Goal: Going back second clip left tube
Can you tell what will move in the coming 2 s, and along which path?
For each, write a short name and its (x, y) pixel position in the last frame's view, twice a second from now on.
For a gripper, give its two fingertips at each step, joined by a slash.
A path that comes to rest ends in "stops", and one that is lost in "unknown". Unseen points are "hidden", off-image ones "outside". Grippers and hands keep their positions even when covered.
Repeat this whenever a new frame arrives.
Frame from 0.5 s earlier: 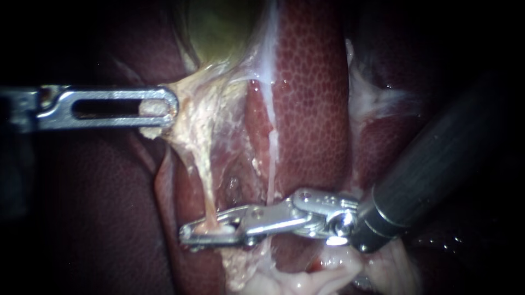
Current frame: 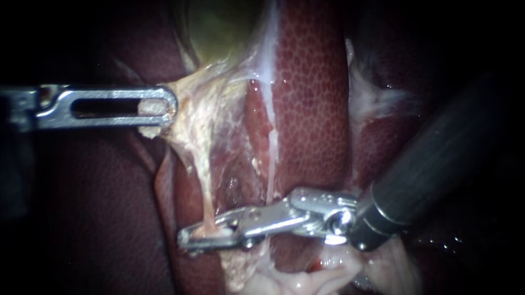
white surgical clip: (208, 234) (214, 222) (214, 223) (220, 222) (226, 221)
white surgical clip: hidden (217, 231) (217, 232) (223, 231) (230, 230)
yellowish tissue duct: (202, 168) (203, 165) (203, 166) (210, 166) (220, 166)
left gripper: (176, 106)/(171, 114) (176, 107)/(170, 115) (176, 107)/(170, 115) (184, 109)/(179, 117) (198, 111)/(192, 119)
right gripper: (180, 245)/(180, 232) (198, 254)/(190, 204) (264, 219)/(254, 169) (316, 195)/(307, 140) (325, 194)/(316, 138)

